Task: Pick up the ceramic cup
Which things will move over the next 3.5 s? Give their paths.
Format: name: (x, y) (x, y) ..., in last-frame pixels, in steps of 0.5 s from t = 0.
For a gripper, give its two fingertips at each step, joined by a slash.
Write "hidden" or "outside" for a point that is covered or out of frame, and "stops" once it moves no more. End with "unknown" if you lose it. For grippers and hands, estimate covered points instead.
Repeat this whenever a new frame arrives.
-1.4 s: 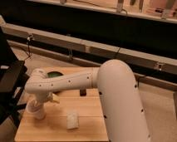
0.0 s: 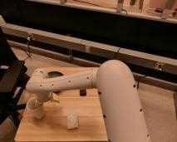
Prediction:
white ceramic cup: (36, 109) (37, 107) (38, 105) (39, 102) (38, 99) (38, 96) (38, 94) (38, 92)
robot's right gripper: (58, 103)/(39, 106) (51, 105)/(43, 107) (48, 104)/(46, 104) (49, 101)/(46, 102) (49, 99)/(46, 99) (48, 96)/(46, 96) (48, 94)/(46, 94) (49, 92)/(46, 93)

